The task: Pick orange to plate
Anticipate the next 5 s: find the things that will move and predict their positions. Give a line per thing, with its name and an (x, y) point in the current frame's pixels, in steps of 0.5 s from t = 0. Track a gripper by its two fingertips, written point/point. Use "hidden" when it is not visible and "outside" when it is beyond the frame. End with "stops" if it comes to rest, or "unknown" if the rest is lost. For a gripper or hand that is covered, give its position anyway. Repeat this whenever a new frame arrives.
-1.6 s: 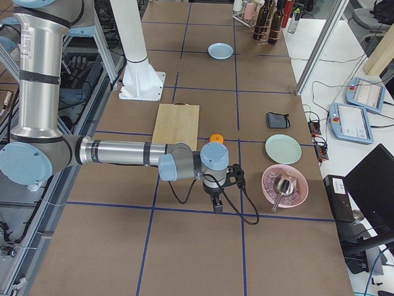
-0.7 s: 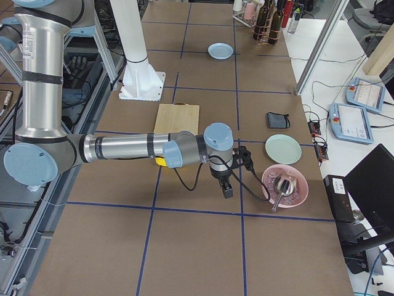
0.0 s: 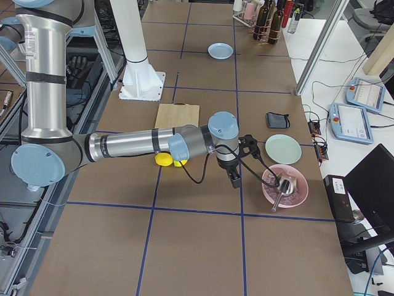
light blue plate: (220, 51) (220, 51) (220, 51) (220, 51) (221, 52) (221, 53) (226, 57) (226, 69) (223, 83) (222, 87) (222, 88)
robot's left gripper: outside (235, 7)/(232, 12) (228, 28)/(228, 33) (222, 39)/(223, 42) (220, 44)/(220, 47) (219, 46)/(219, 47) (225, 50)/(225, 51) (227, 65)/(227, 65) (222, 78)/(222, 78) (221, 78)/(222, 79) (227, 53)/(225, 59)

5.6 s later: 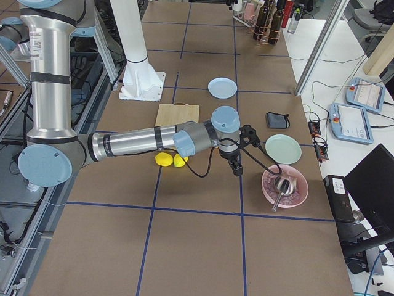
orange fruit: hidden (216, 141) (216, 141) (216, 141) (216, 141) (216, 140) (218, 125) (221, 111) (221, 100) (221, 92) (221, 86)
robot's left gripper: (236, 6)/(230, 12) outside outside stops
robot's right gripper: (227, 155)/(236, 172) (236, 136)/(245, 152) (235, 125)/(242, 139) (226, 126)/(231, 138) (220, 132)/(225, 144) (217, 134)/(222, 146) (216, 136)/(221, 147) (221, 117)/(224, 125) (227, 86)/(228, 93) (224, 83)/(225, 89) (222, 83)/(223, 90)

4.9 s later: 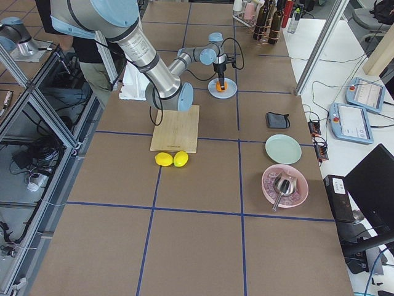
robot's right gripper: (222, 84)/(223, 90) (227, 81)/(228, 89) (244, 87)/(249, 96) (254, 114)/(264, 125) (240, 163)/(250, 180) (214, 200)/(219, 222) (213, 198)/(218, 220) stops

